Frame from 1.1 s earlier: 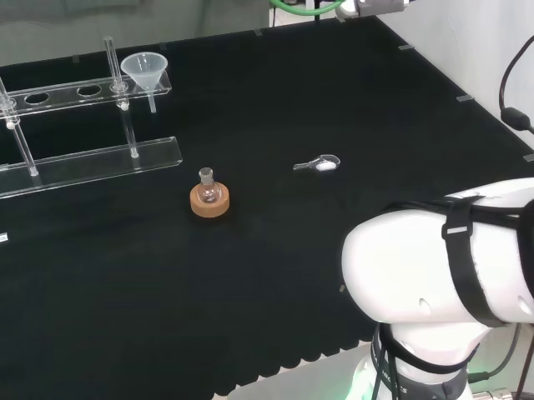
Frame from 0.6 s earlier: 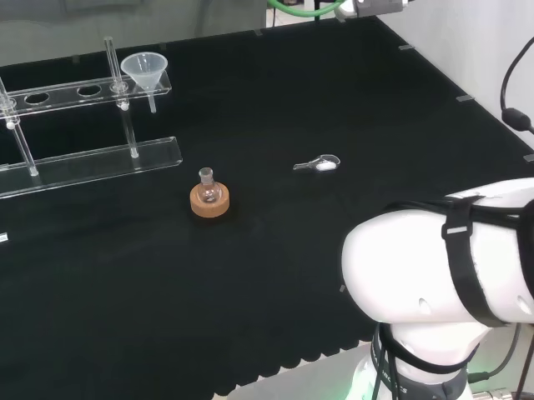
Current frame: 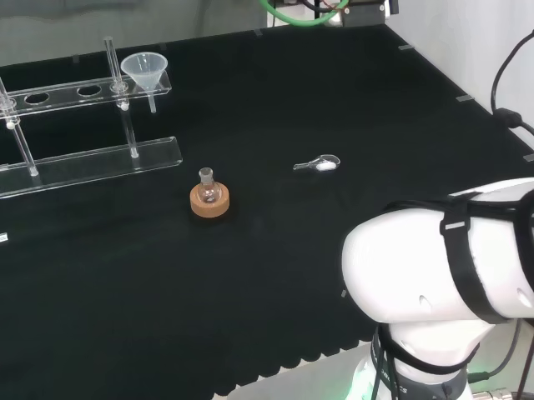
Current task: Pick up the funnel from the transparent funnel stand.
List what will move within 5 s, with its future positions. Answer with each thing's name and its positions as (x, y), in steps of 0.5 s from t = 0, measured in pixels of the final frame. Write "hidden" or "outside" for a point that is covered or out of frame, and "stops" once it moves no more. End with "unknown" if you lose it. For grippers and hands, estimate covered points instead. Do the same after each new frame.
robot's hand: outside outside outside outside outside (90, 4) (96, 30) (147, 50) (155, 51) (143, 47) (123, 50)

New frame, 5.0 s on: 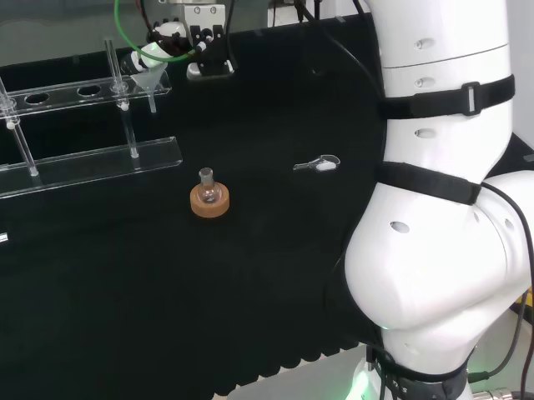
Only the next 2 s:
translucent plastic funnel: (146, 74) (146, 74) (146, 74) (149, 81) (157, 64)
robot's hand: (123, 50) (107, 56) (104, 64) (111, 72) (120, 65)

